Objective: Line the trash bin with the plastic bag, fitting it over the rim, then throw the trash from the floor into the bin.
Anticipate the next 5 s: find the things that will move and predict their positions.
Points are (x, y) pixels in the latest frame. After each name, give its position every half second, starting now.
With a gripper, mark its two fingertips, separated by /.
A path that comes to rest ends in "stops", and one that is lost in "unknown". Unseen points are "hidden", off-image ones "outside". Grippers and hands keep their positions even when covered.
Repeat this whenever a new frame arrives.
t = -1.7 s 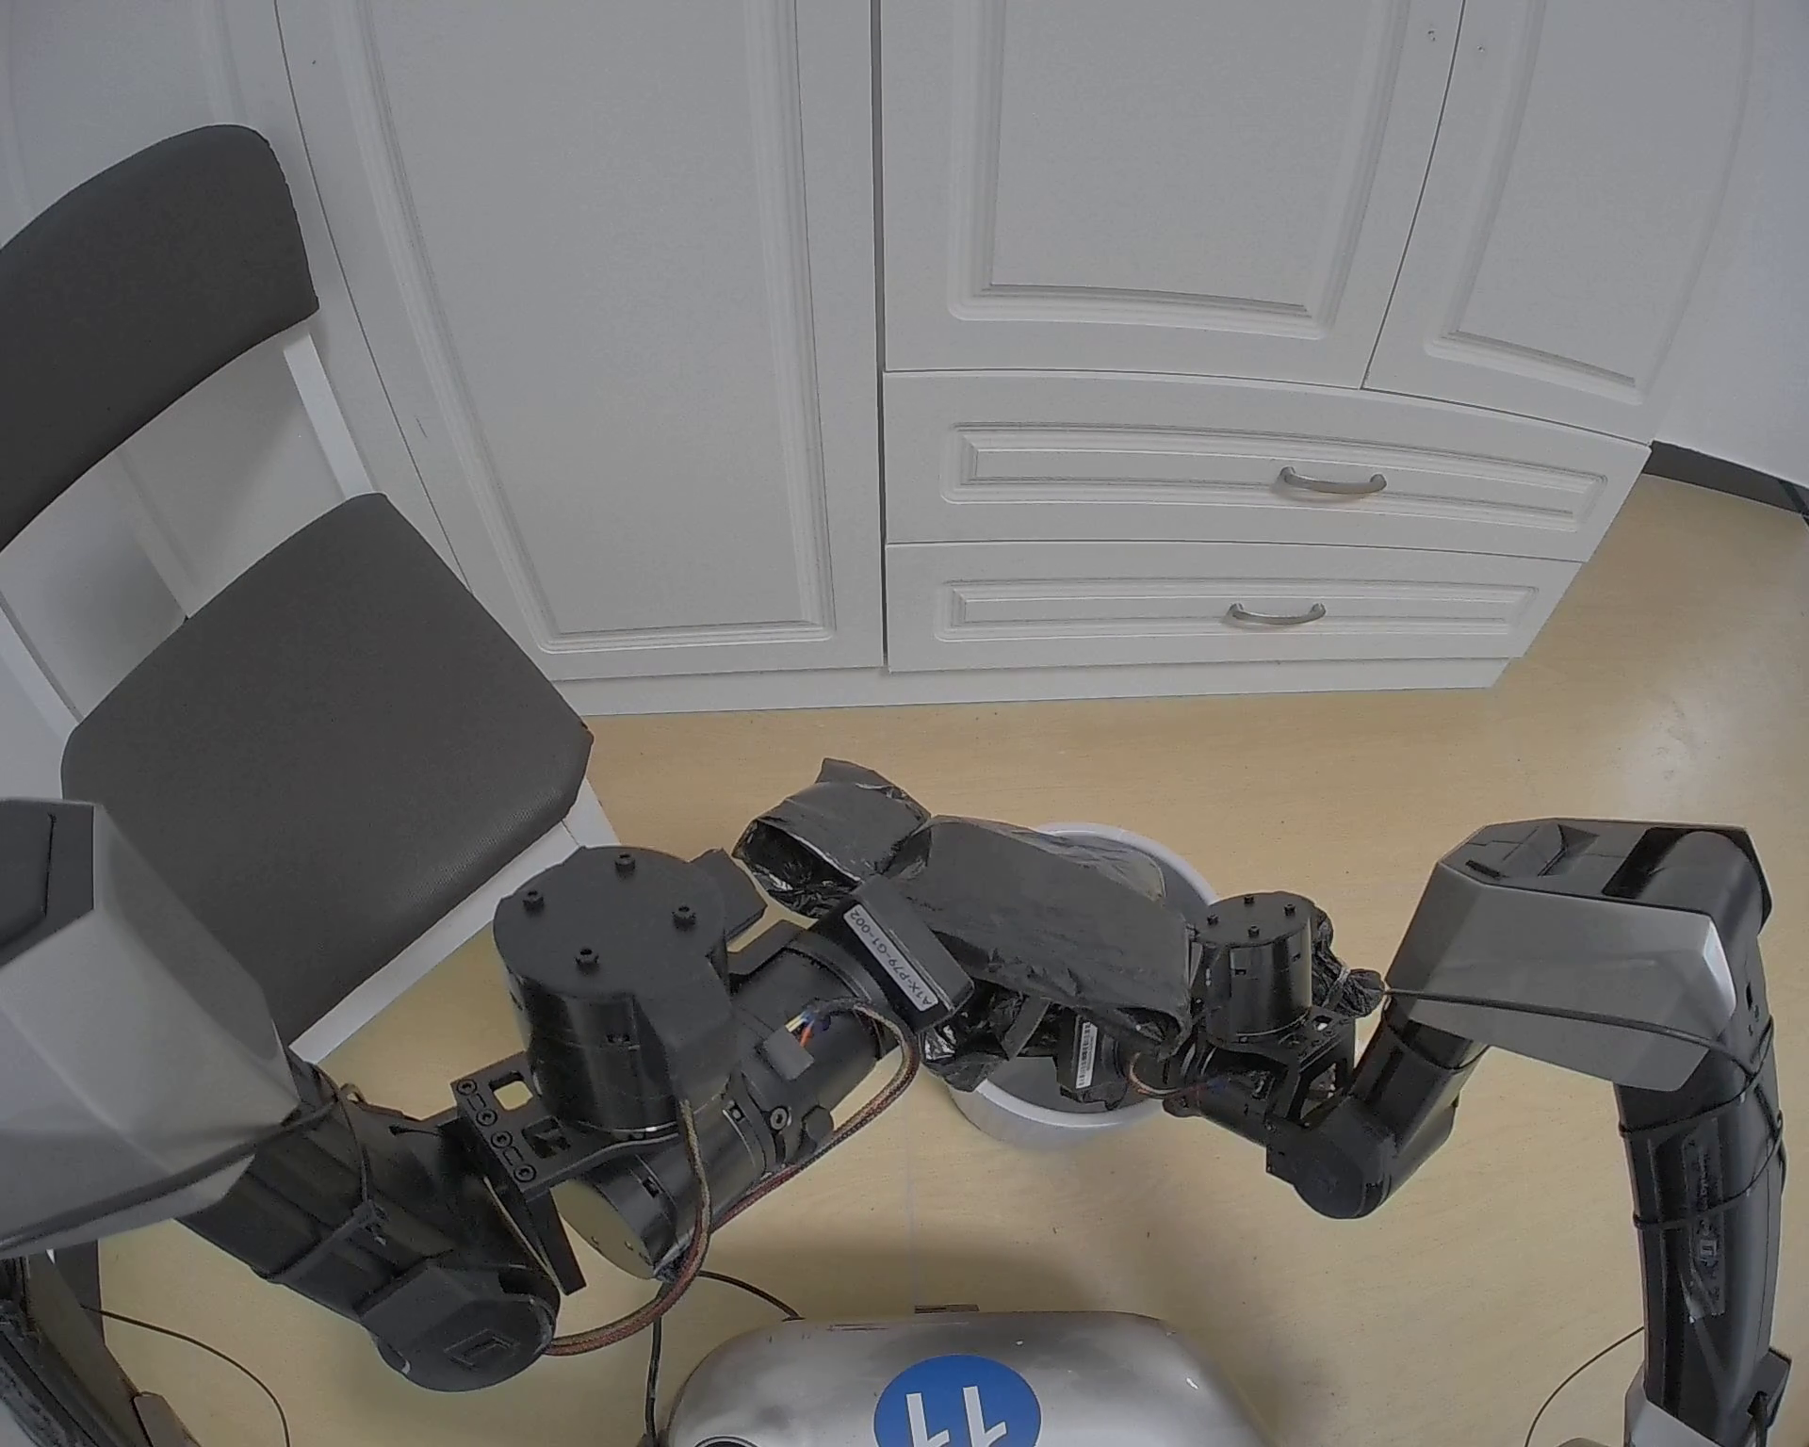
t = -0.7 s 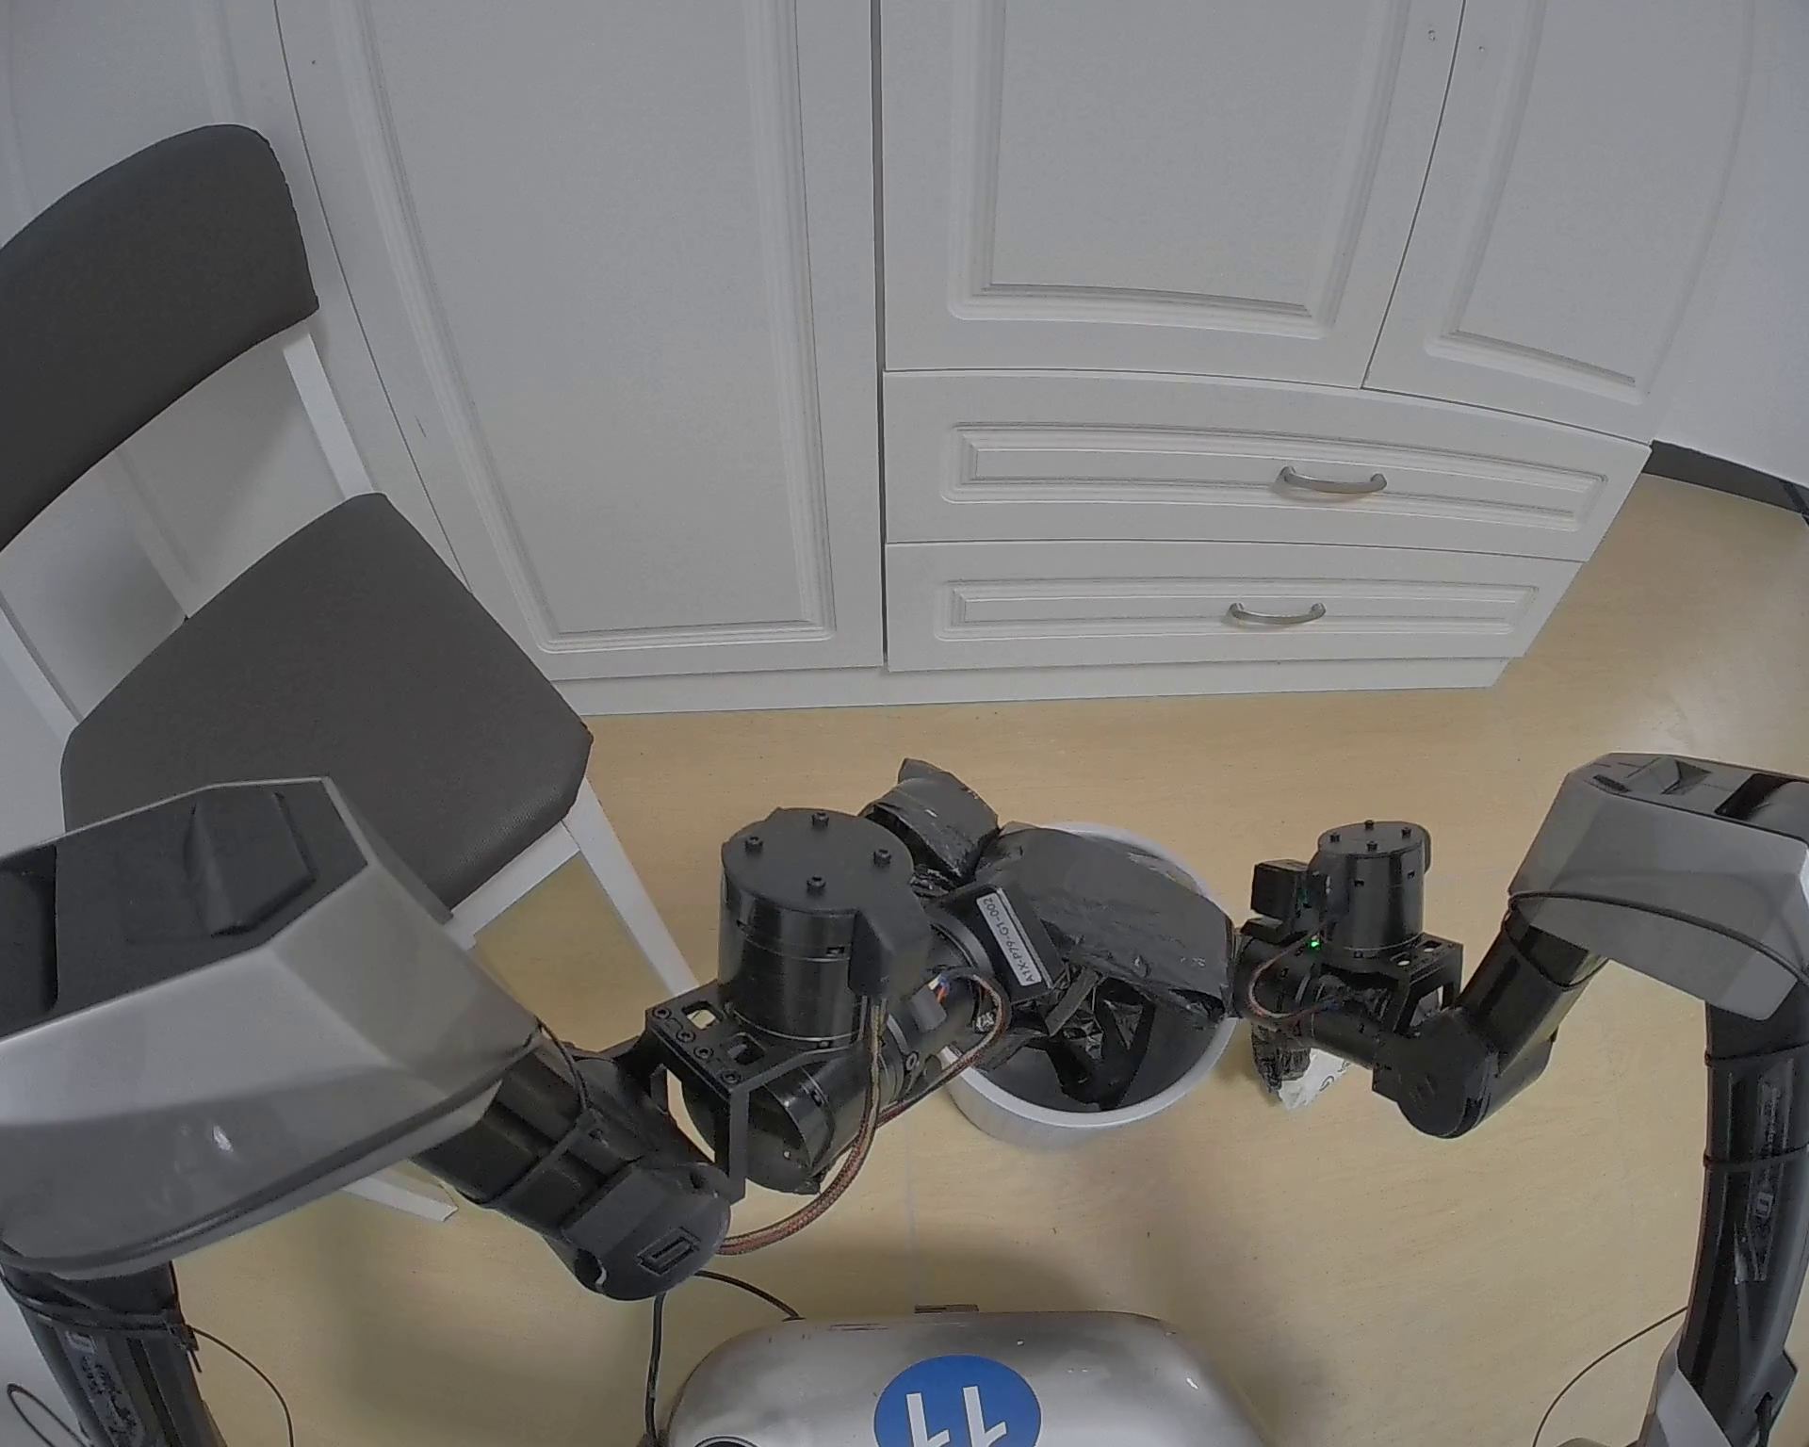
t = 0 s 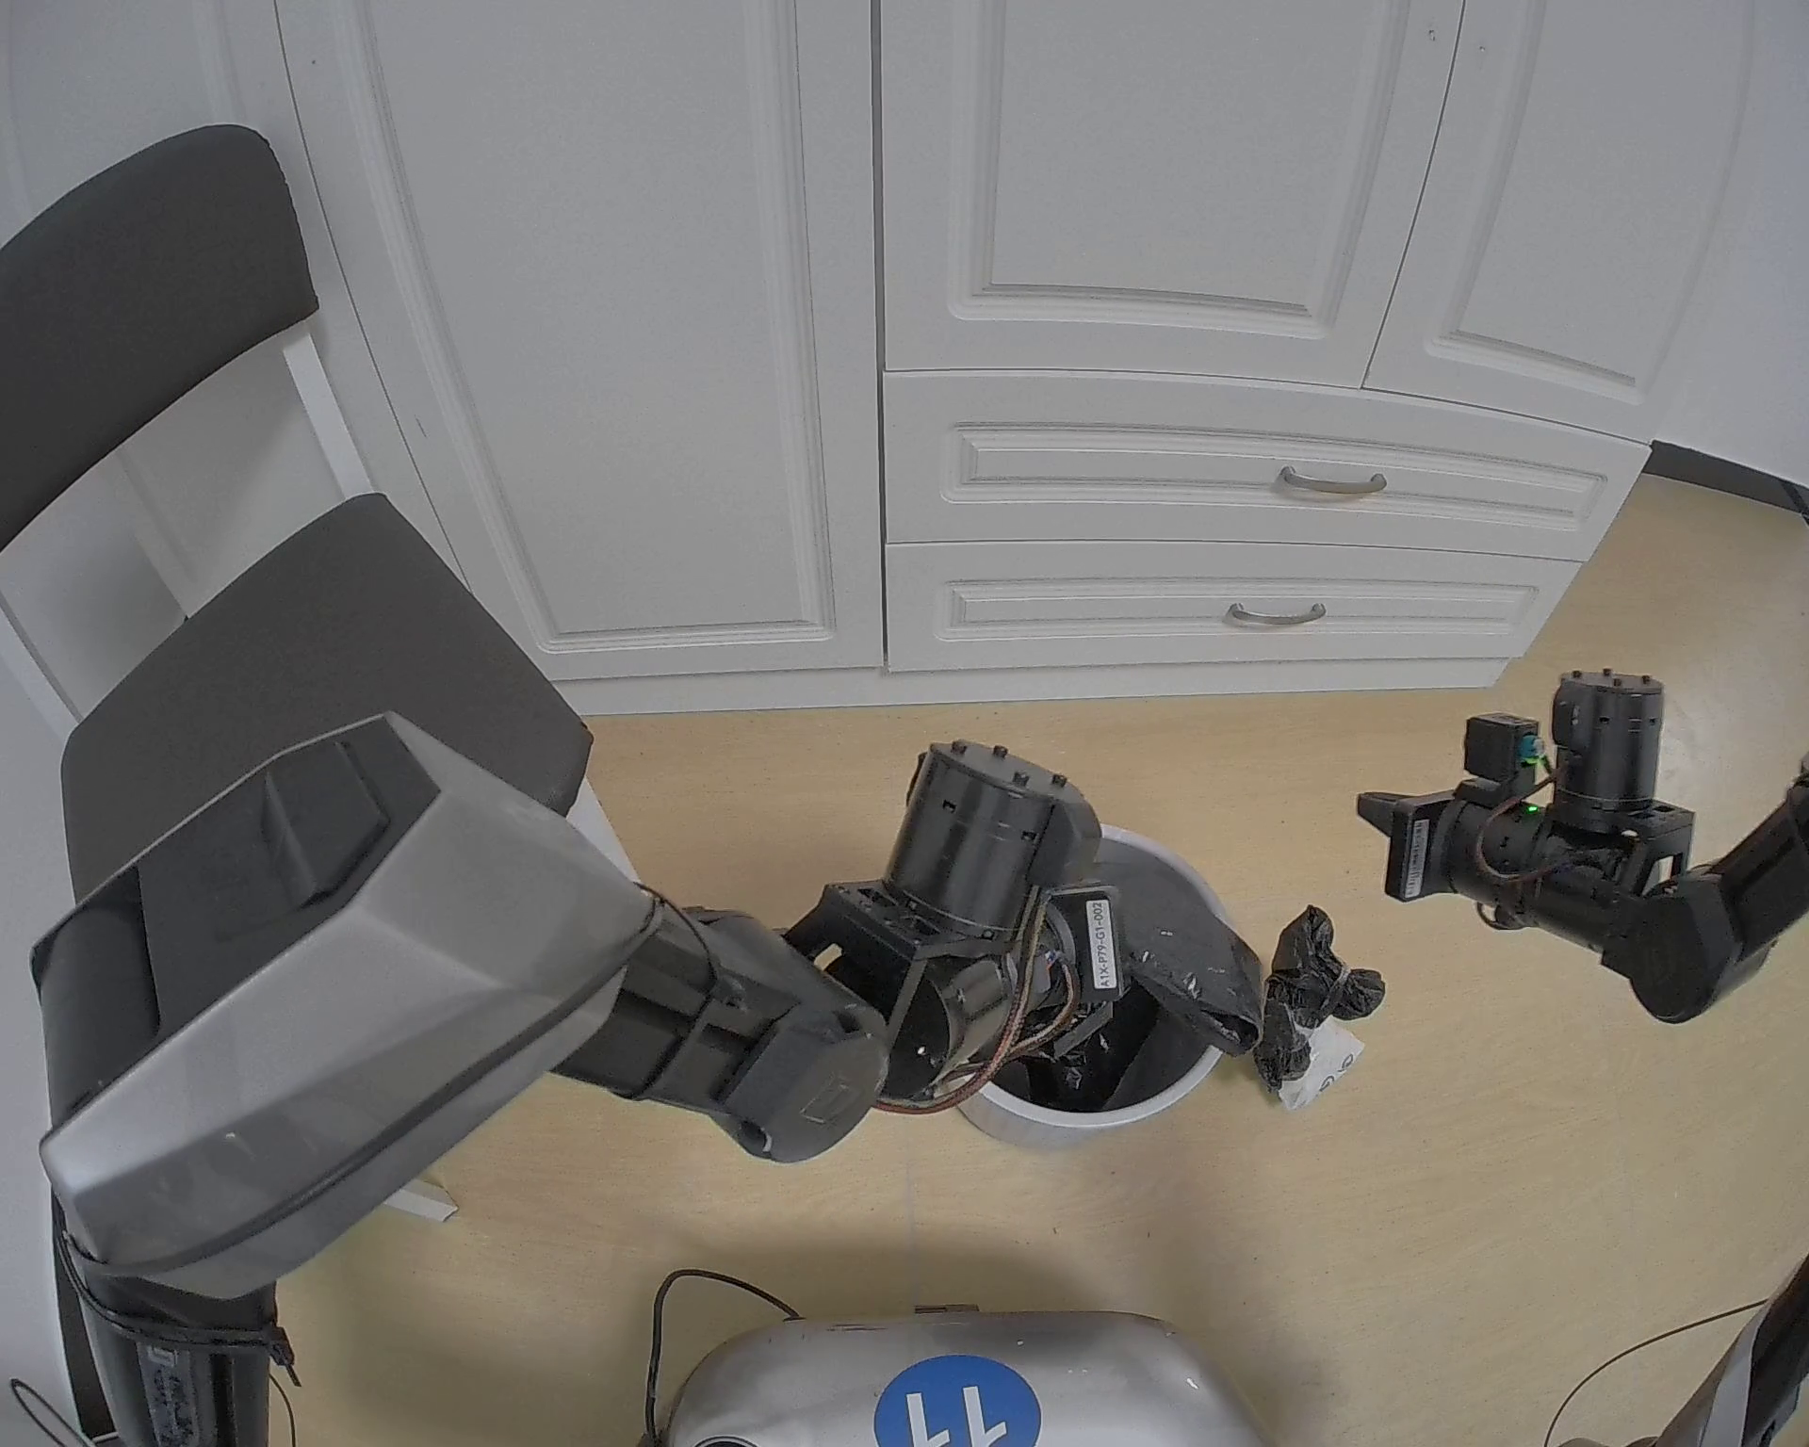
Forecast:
robot's left gripper: (1063, 920)/(1072, 919) (1029, 936)/(1037, 940) (1044, 933)/(1051, 937) (1065, 948)/(1072, 952) (1064, 934)/(1127, 972) (1011, 913)/(1153, 984) (927, 926)/(1075, 989) (976, 901)/(1114, 960) (964, 856)/(1098, 908) (1040, 818)/(1049, 820) (1006, 765)/(1015, 765)
robot's right gripper: (1362, 805)/(1368, 804) (1459, 778)/(1465, 775) (1499, 756)/(1505, 753) (1506, 754)/(1511, 751) (1509, 757)/(1515, 755) (1485, 782)/(1490, 780) (1359, 911)/(1365, 907) (1342, 952)/(1347, 948) (1351, 944)/(1357, 941) (1335, 960)/(1341, 956) (1244, 1049)/(1340, 954)

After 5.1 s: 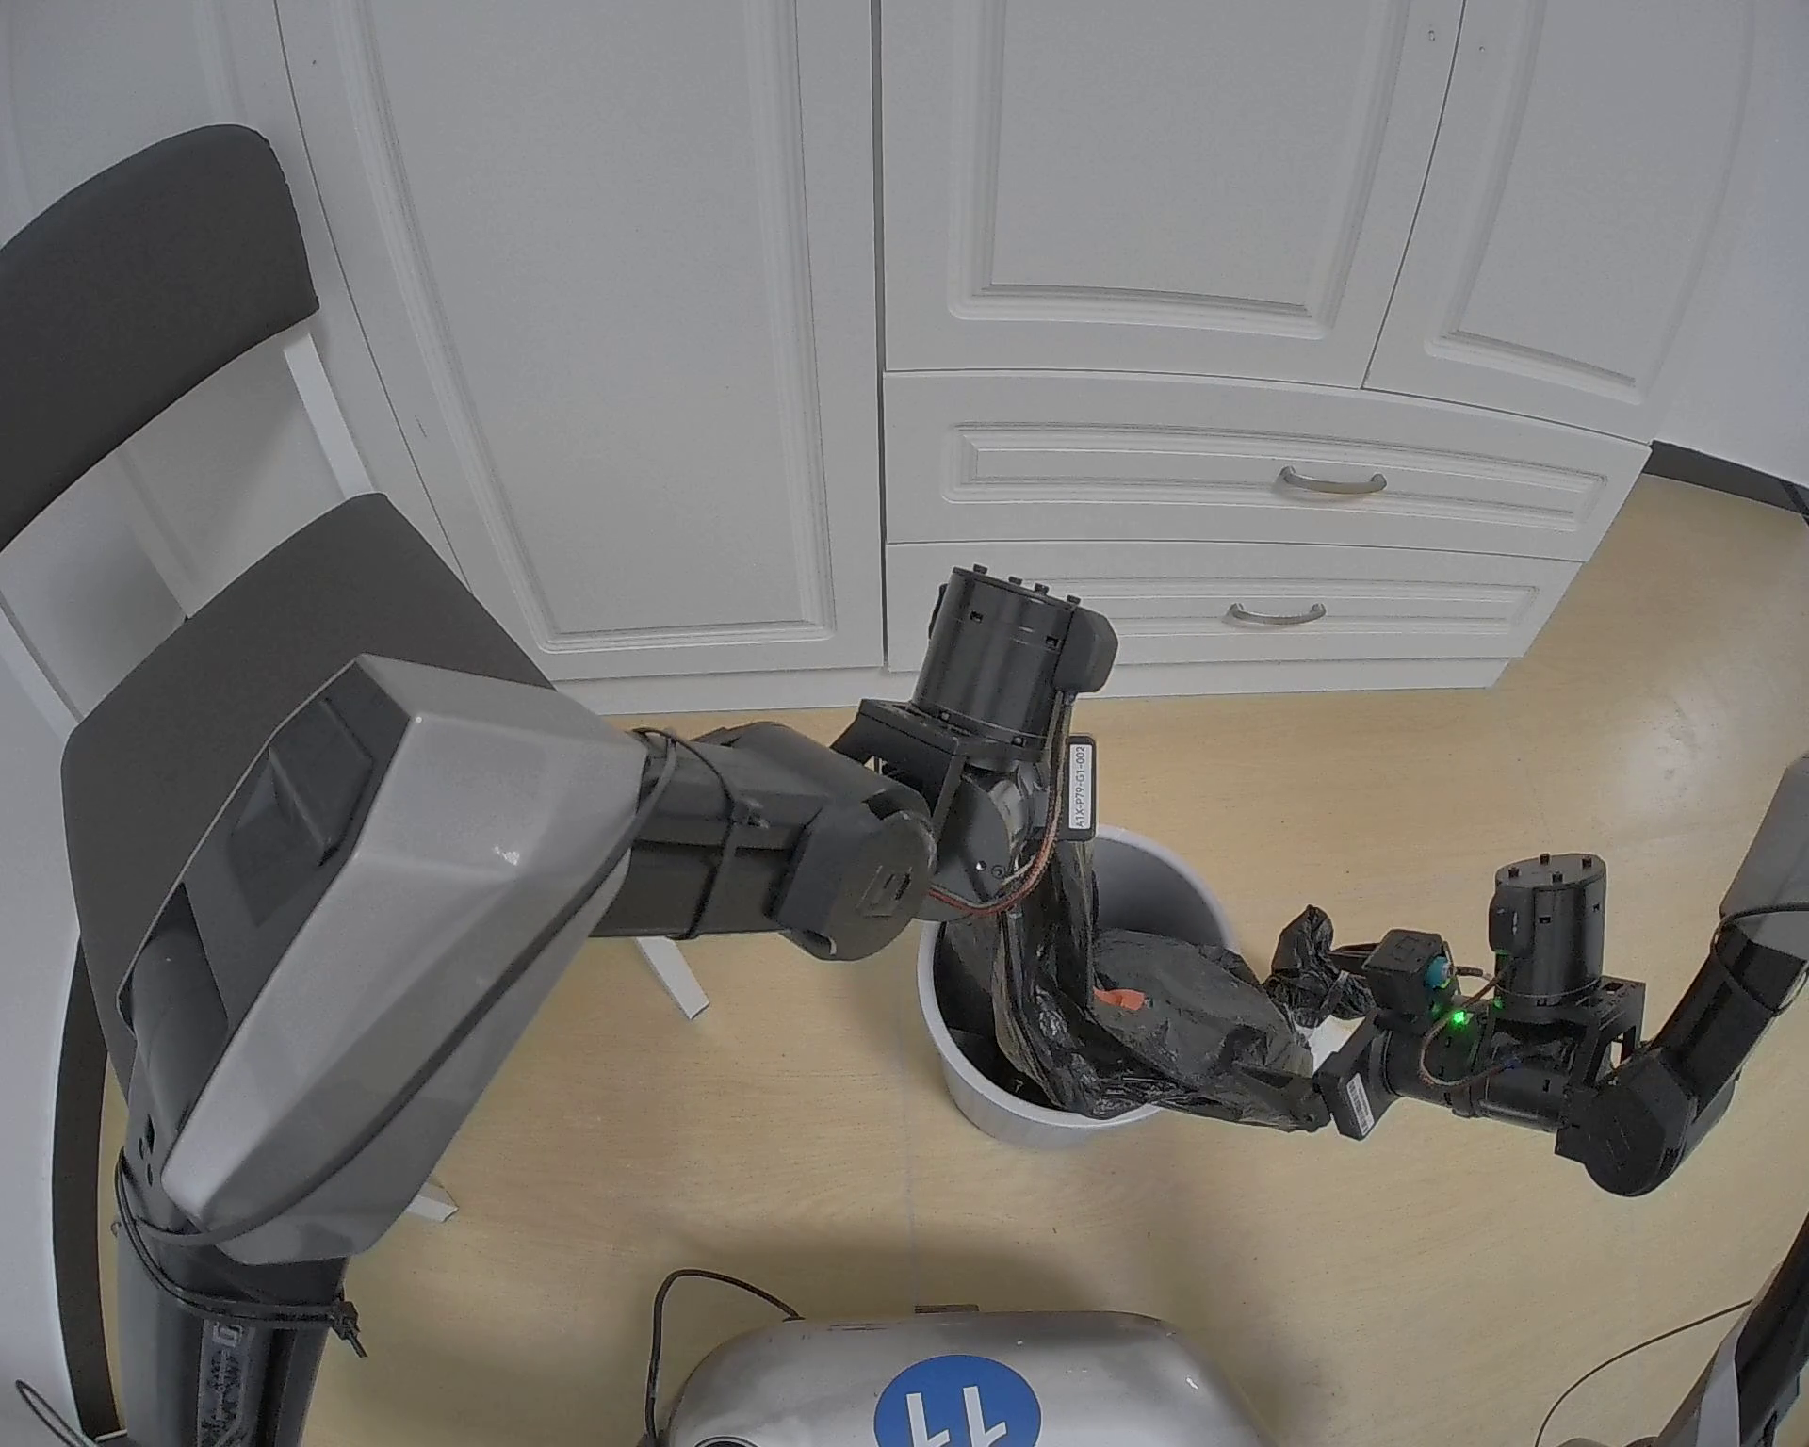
black plastic trash bag: (1119, 998) (1115, 998) (1120, 987) (1128, 986) (1122, 1033) (1114, 1068) (1109, 1063) (1106, 1034) (1087, 1015) (1076, 994) (1070, 979)
robot's left gripper: (1003, 762)/(1012, 762) (994, 762)/(1004, 762) (987, 765)/(996, 765) (958, 813)/(968, 812) (890, 962)/(899, 961) (842, 1068)/(852, 1068) (846, 1095)/(855, 1095) (883, 1002)/(892, 1002) (820, 951)/(828, 950) (816, 924)/(824, 922) (772, 985)/(890, 972)
robot's right gripper: (1241, 1067)/(1334, 962) (1215, 1134)/(1304, 1024) (1216, 1056)/(1303, 968) (1280, 984)/(1285, 979) (1297, 978)/(1302, 974) (1344, 1051)/(1349, 1046) (1307, 1069)/(1311, 1063) (1261, 1015)/(1266, 1011) (1273, 942)/(1279, 939) (1240, 889)/(1246, 887) (1232, 892)/(1238, 890)

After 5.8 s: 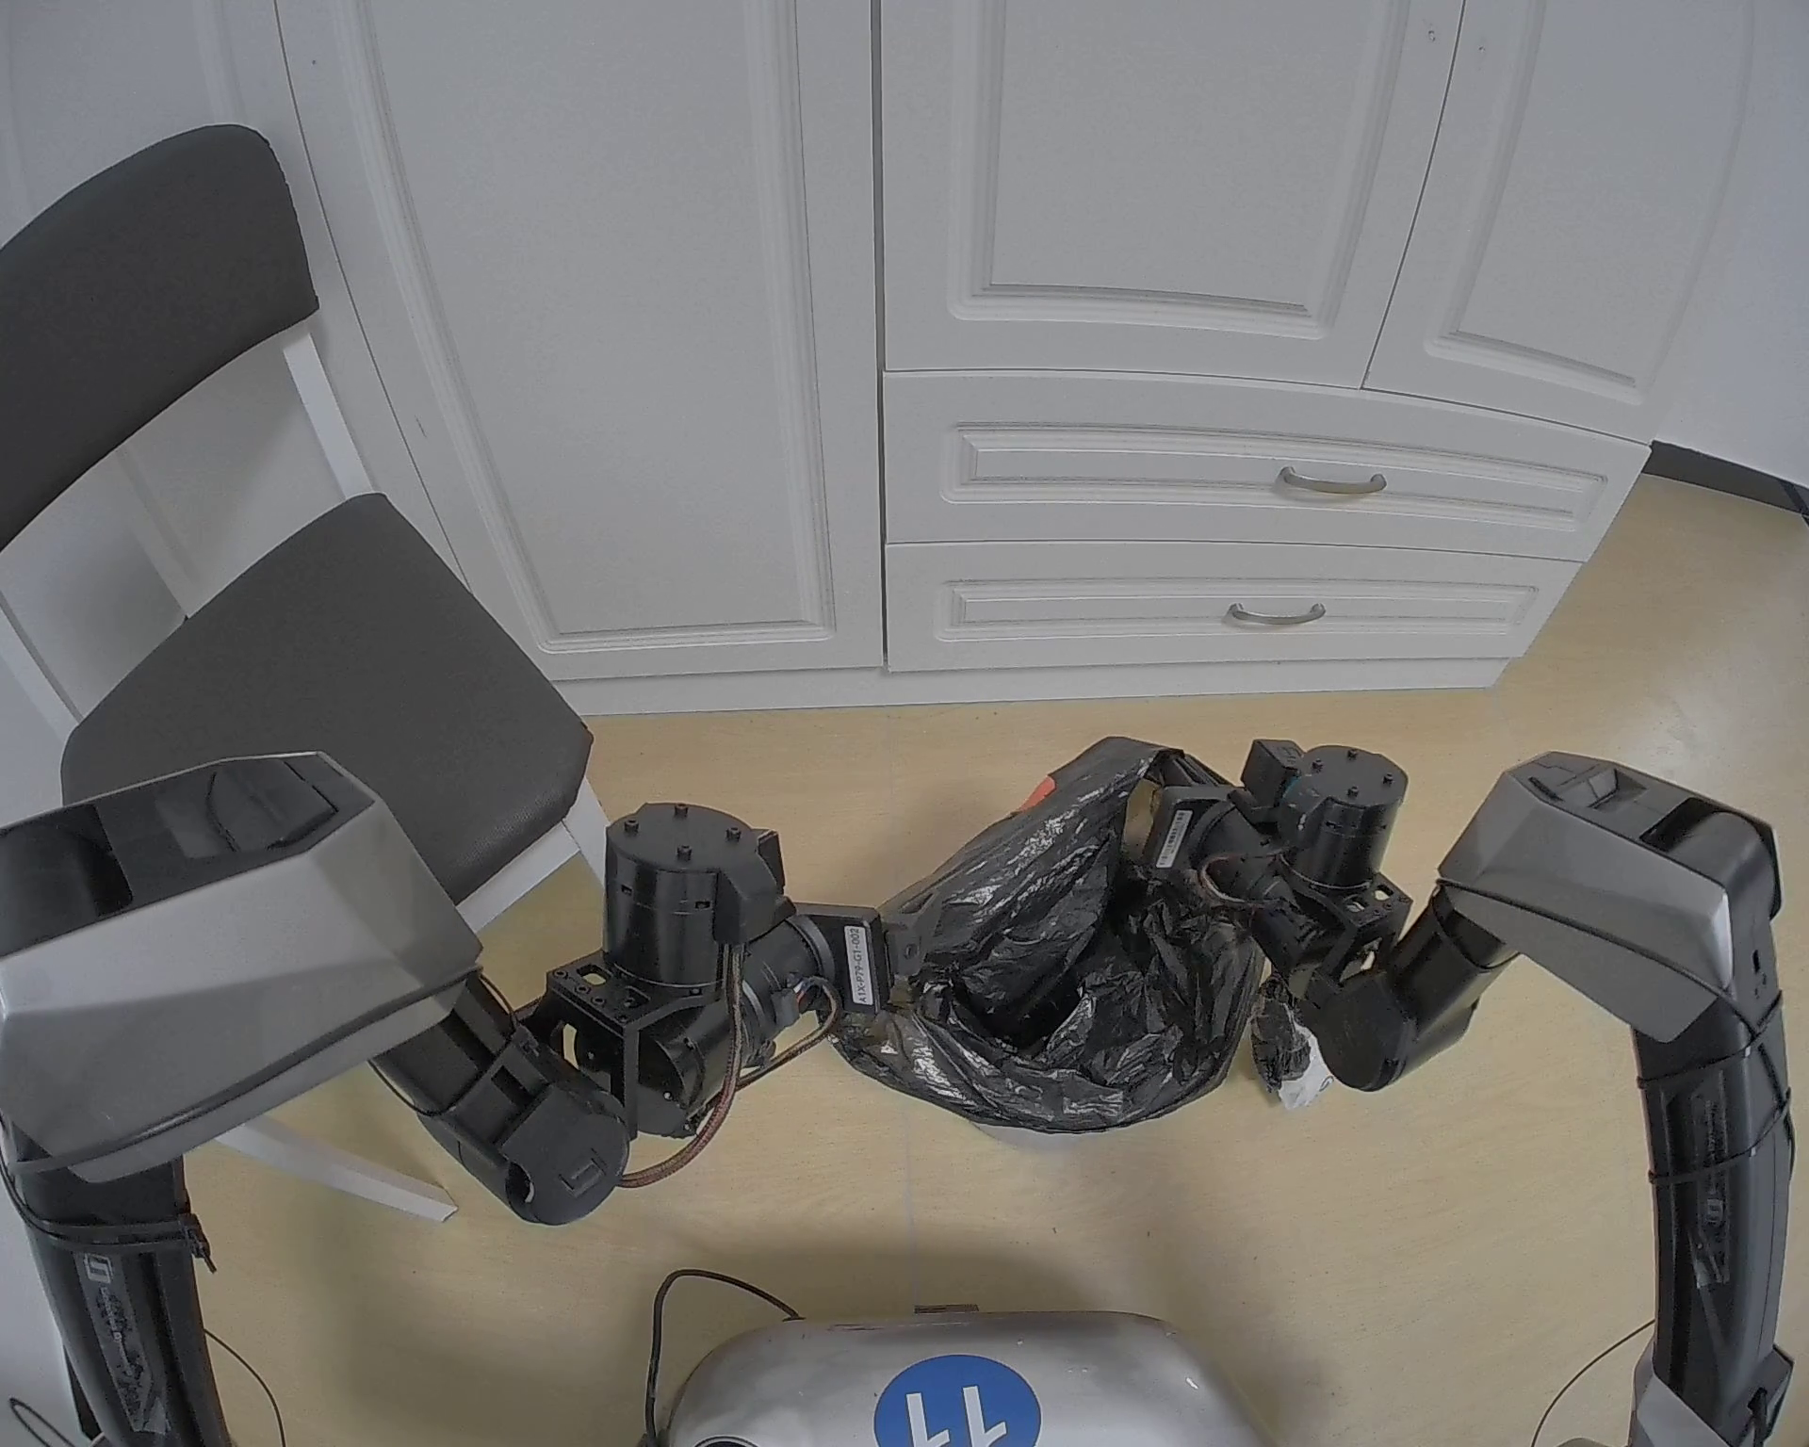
robot's left gripper: (781, 890)/(929, 899) (811, 872)/(959, 896) (859, 888)/(994, 943) (901, 894)/(969, 924) (886, 827)/(893, 829) (875, 801)/(882, 803) (788, 823)/(923, 861) (760, 896)/(897, 945) (722, 922)/(854, 968) (666, 933)/(791, 971) (690, 929)/(813, 968)
robot's right gripper: (1172, 762)/(1177, 762) (1111, 748)/(1164, 760) (1133, 767)/(1247, 779) (1194, 768)/(1308, 774) (1206, 802)/(1321, 791) (1191, 932)/(1305, 886) (1199, 946)/(1313, 901) (1282, 968)/(1385, 920) (1269, 979)/(1375, 926) (1238, 989)/(1348, 926) (1266, 969)/(1371, 920)

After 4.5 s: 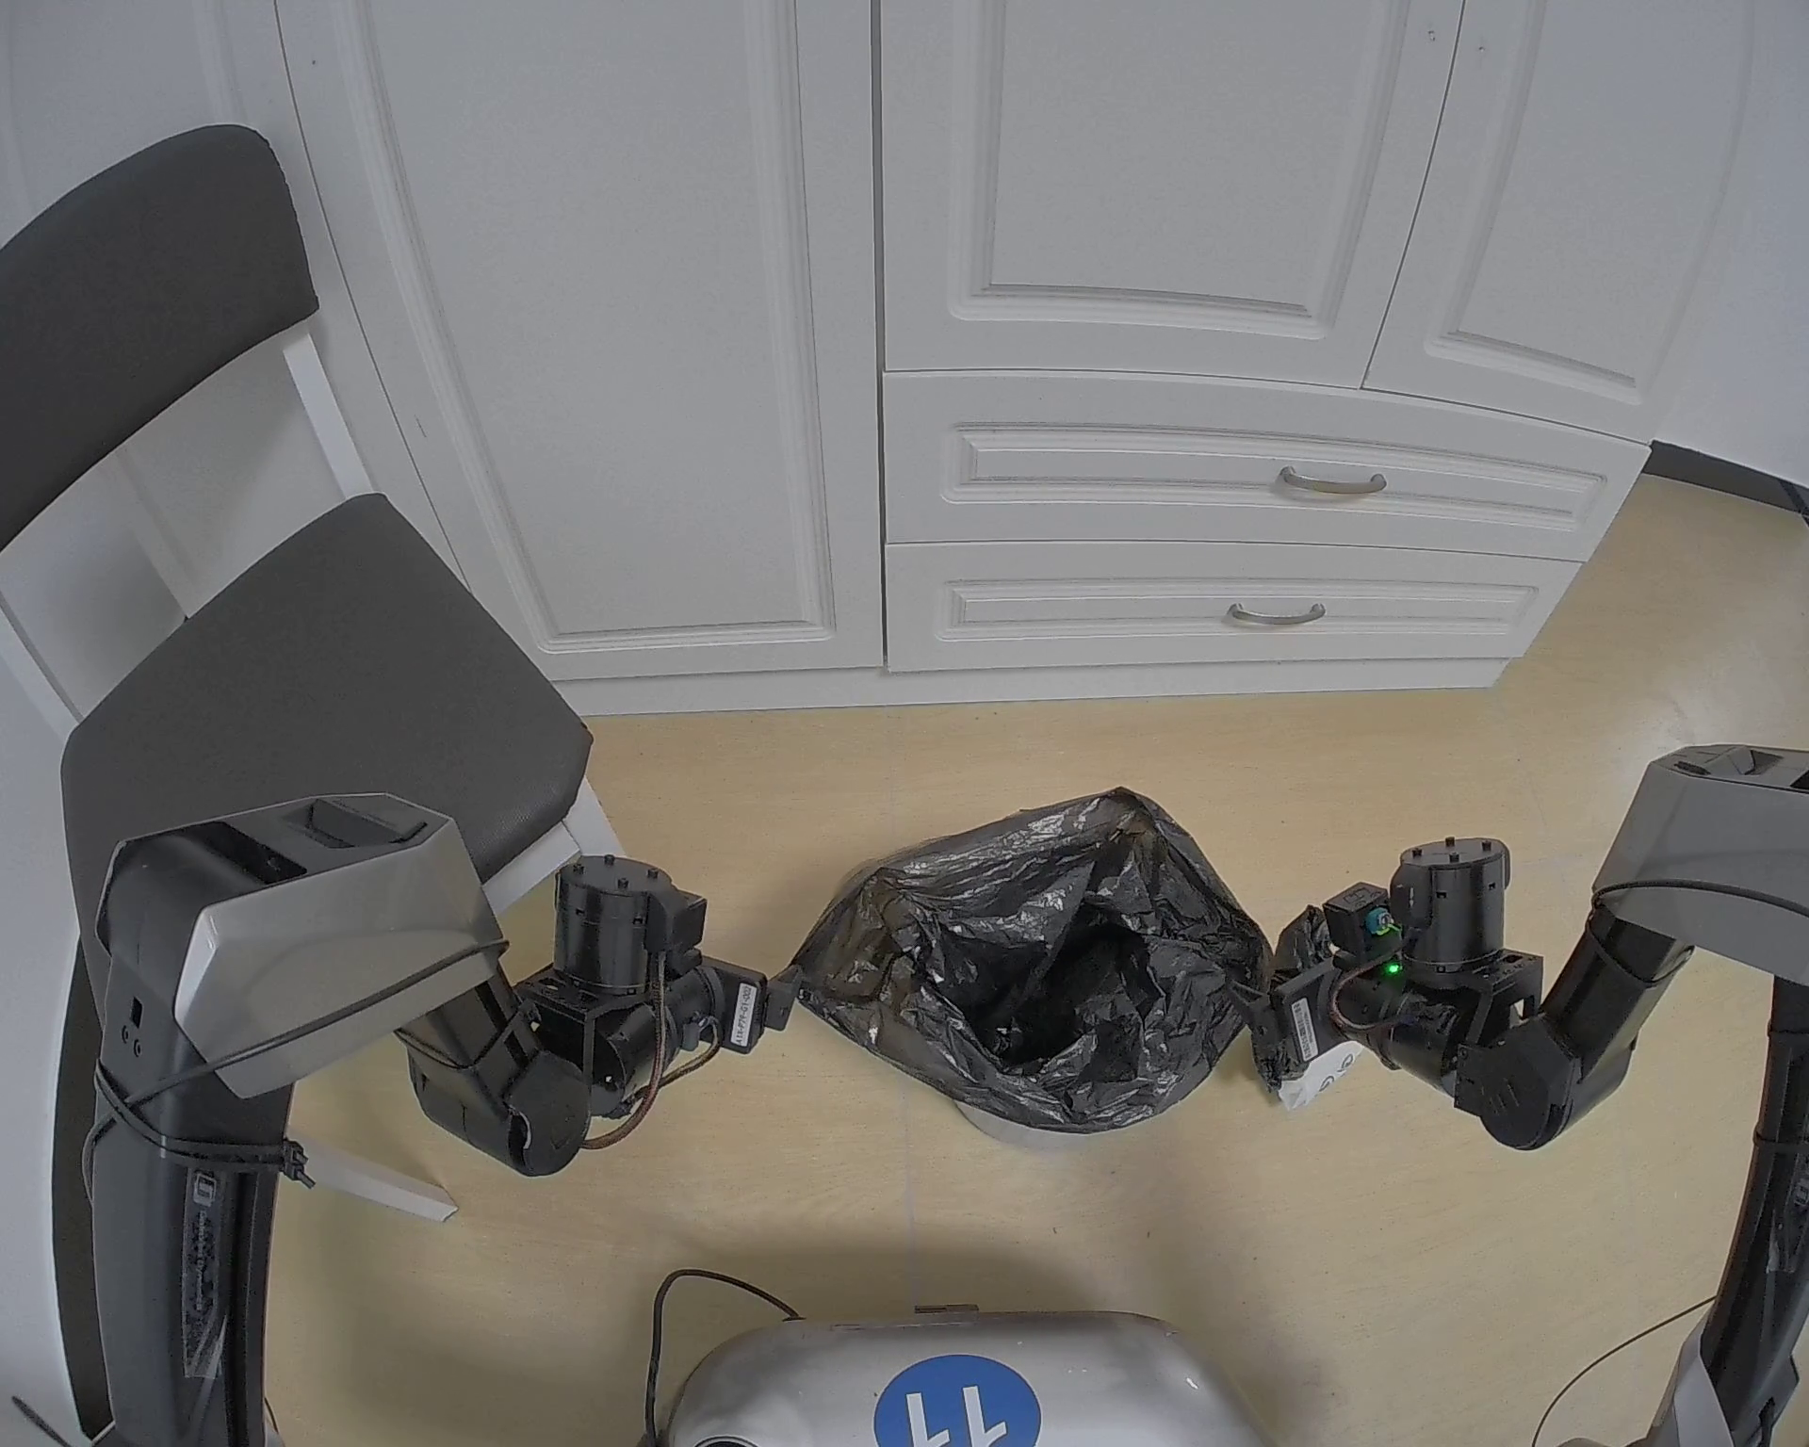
robot's left gripper: (666, 933)/(791, 971) (690, 929)/(813, 968) (691, 937)/(811, 976) (686, 928)/(807, 965) (682, 904)/(808, 935) (647, 914)/(780, 940) (638, 914)/(778, 942) (639, 920)/(779, 950) (719, 876)/(863, 909) (837, 876)/(976, 915) (816, 847)/(949, 878)
robot's right gripper: (1238, 989)/(1348, 926) (1266, 969)/(1371, 920) (1248, 989)/(1350, 956) (1241, 1068)/(1340, 1016) (1285, 980)/(1389, 929) (1131, 957)/(1237, 868) (1074, 910)/(1176, 832) (1072, 824)/(1188, 780) (1040, 774)/(1161, 768) (1106, 798)/(1223, 786) (1169, 846)/(1277, 828)

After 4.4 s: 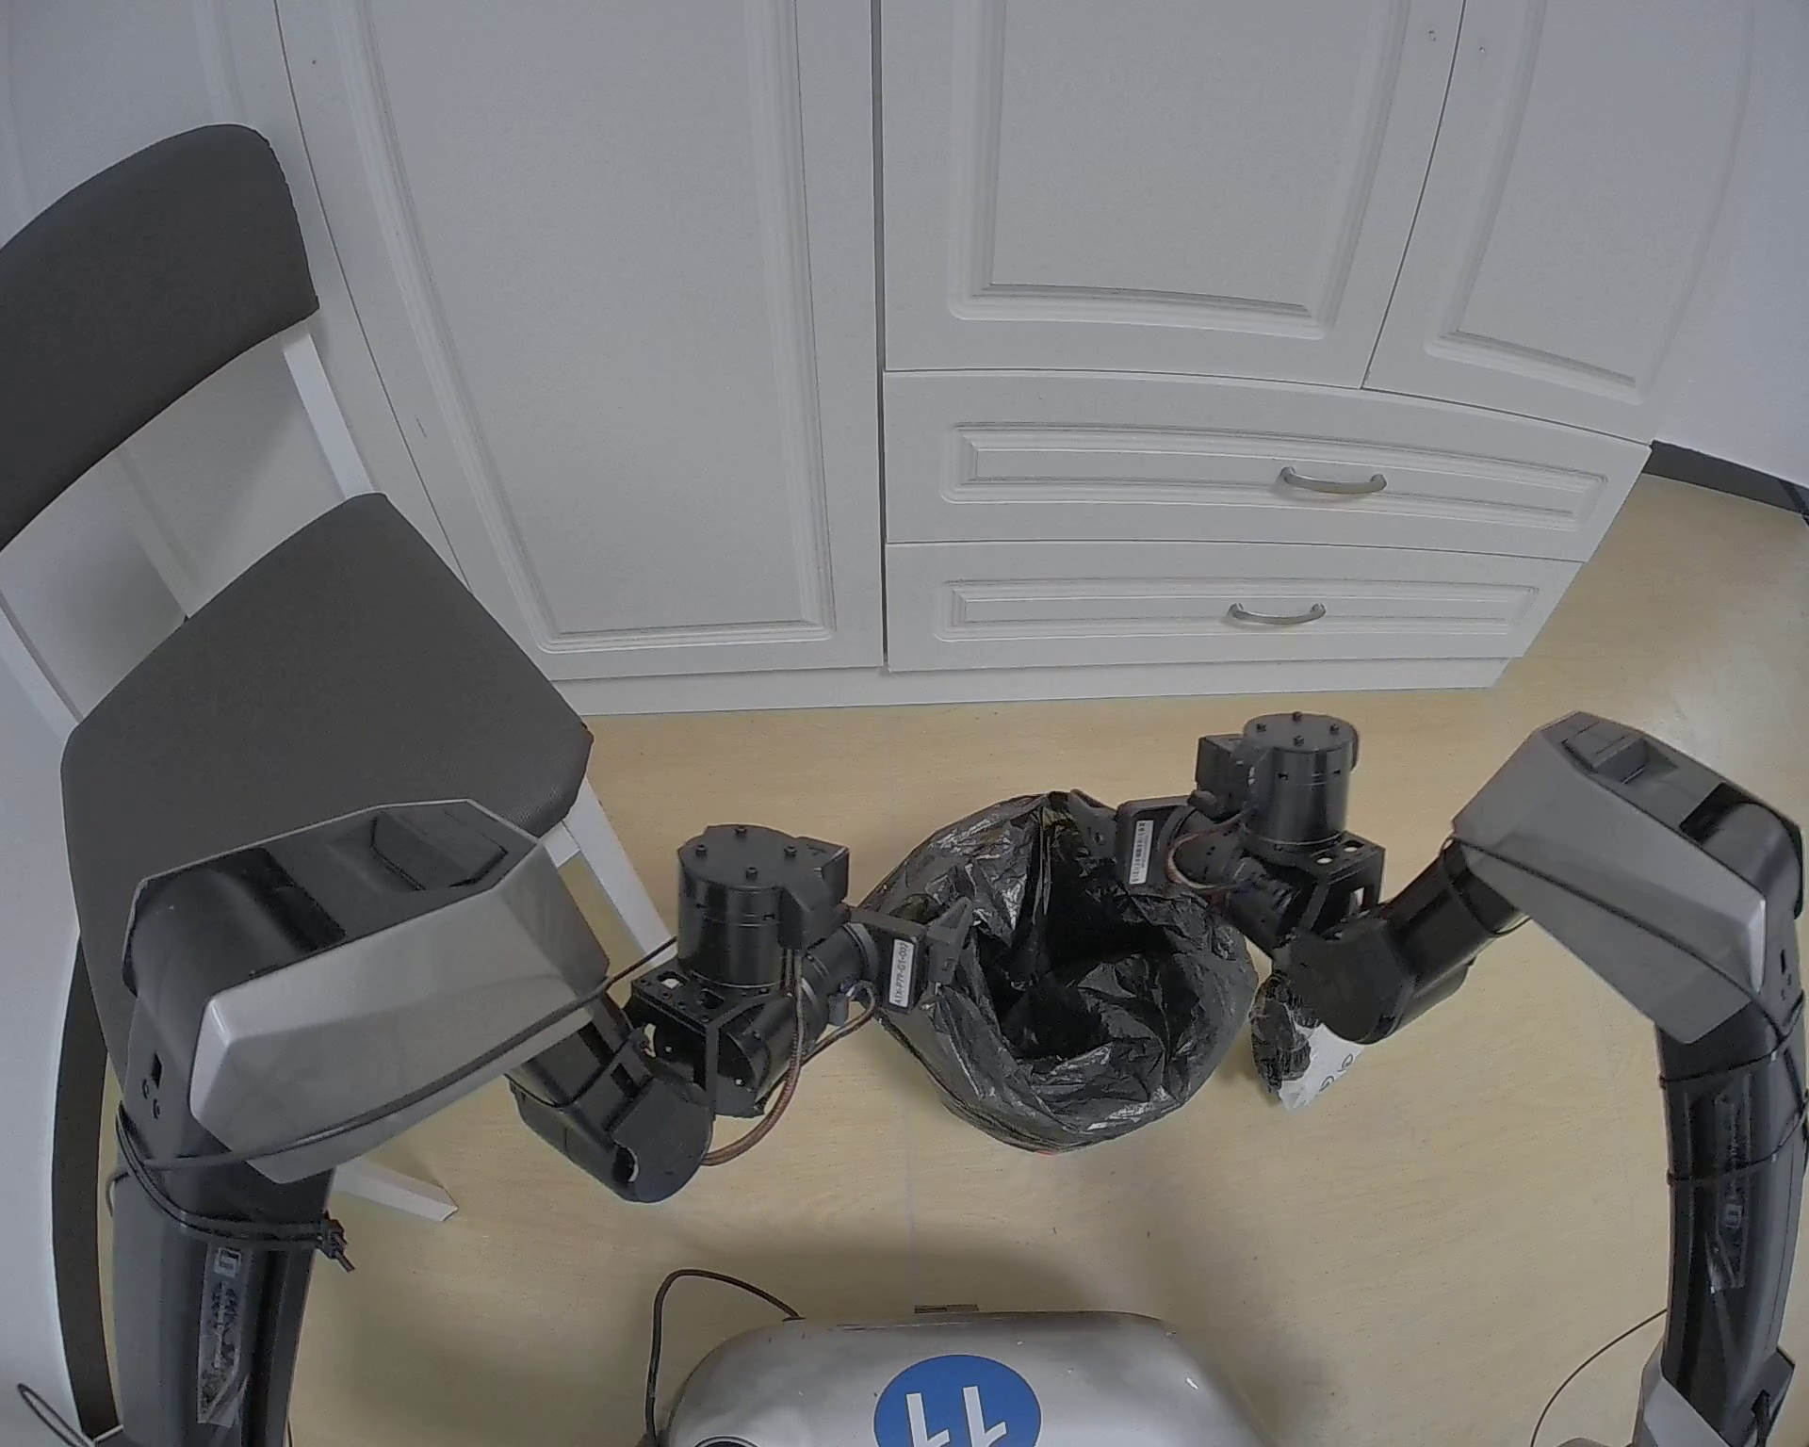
robot's left gripper: (820, 869)/(961, 905) (830, 858)/(964, 891) (790, 825)/(922, 849) (796, 811)/(928, 833) (807, 870)/(943, 907) (766, 853)/(896, 881) (771, 824)/(898, 847) (772, 843)/(898, 865) (762, 838)/(892, 858) (770, 836)/(903, 858) (817, 882)/(954, 922)
robot's right gripper: (1080, 798)/(1199, 786) (1167, 838)/(1277, 820) (1180, 851)/(1284, 837) (1189, 851)/(1289, 843) (1187, 862)/(1285, 859) (1198, 839)/(1296, 839) (1207, 830)/(1306, 831) (1200, 846)/(1300, 843) (1139, 921)/(1248, 882) (1167, 969)/(1269, 923) (1197, 948)/(1297, 907)

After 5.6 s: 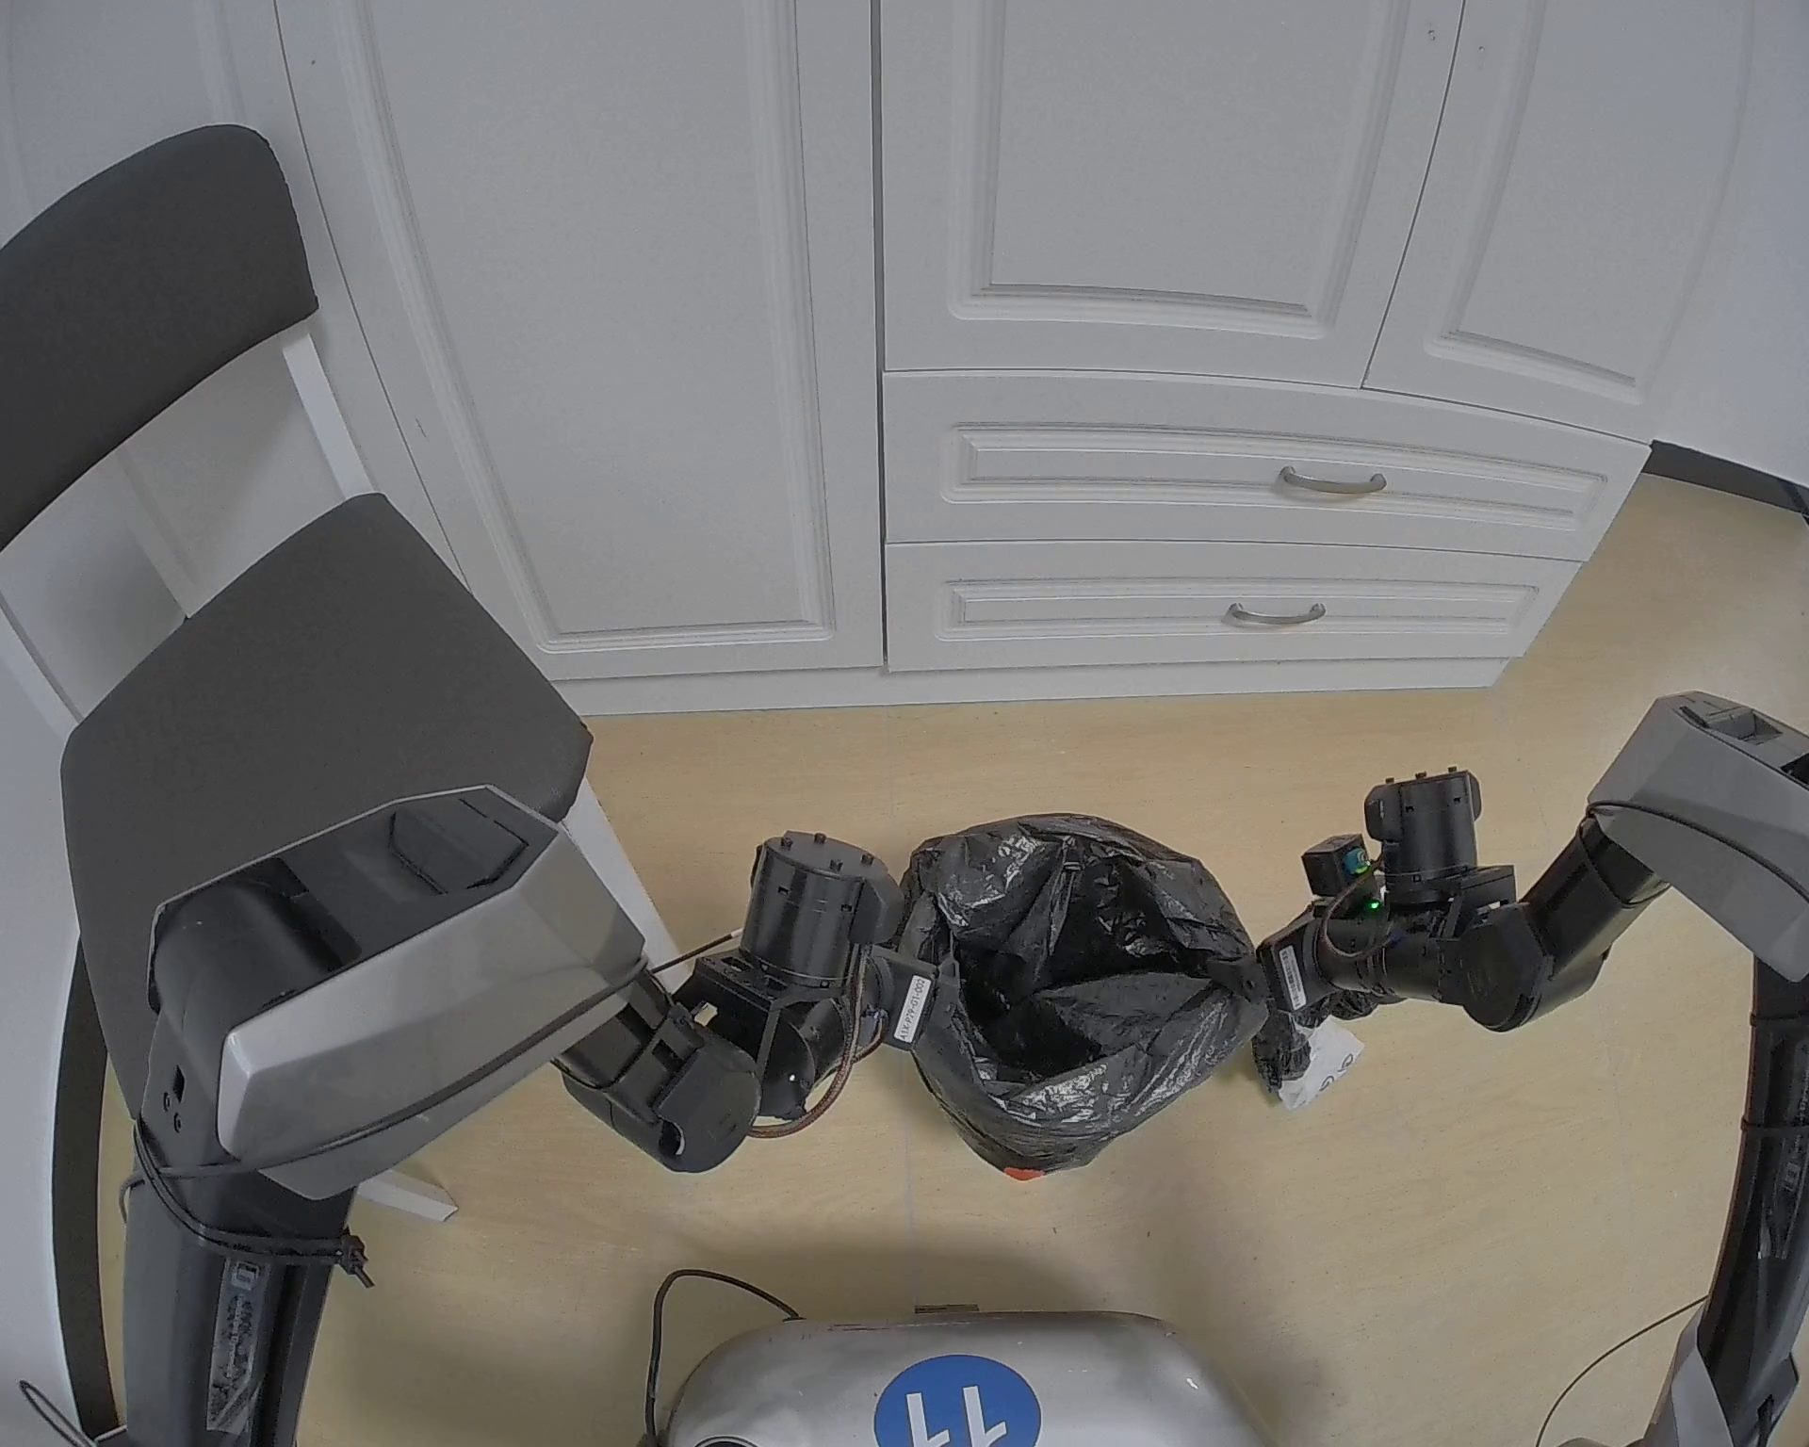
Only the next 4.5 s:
black plastic trash bag: (1071, 986) (1054, 986) (1049, 988) (1040, 992) stops
robot's left gripper: (809, 918)/(945, 965) (780, 905)/(924, 951) (737, 884)/(889, 929) (729, 887)/(882, 932) (730, 900)/(882, 946) (802, 885)/(943, 938) (853, 871)/(978, 932) (810, 857)/(932, 909) (858, 851)/(984, 903) (892, 864)/(1019, 923)
robot's right gripper: (1214, 967)/(1312, 910) (1104, 980)/(1179, 938) (1062, 1030)/(1068, 1028) (1131, 1111)/(1136, 1107) (1127, 1026)/(1133, 1023) (1187, 1008)/(1192, 1004) (1163, 989)/(1169, 985) (1158, 981)/(1164, 978) (1068, 1004)/(1074, 1002) (1061, 1055)/(1067, 1053)

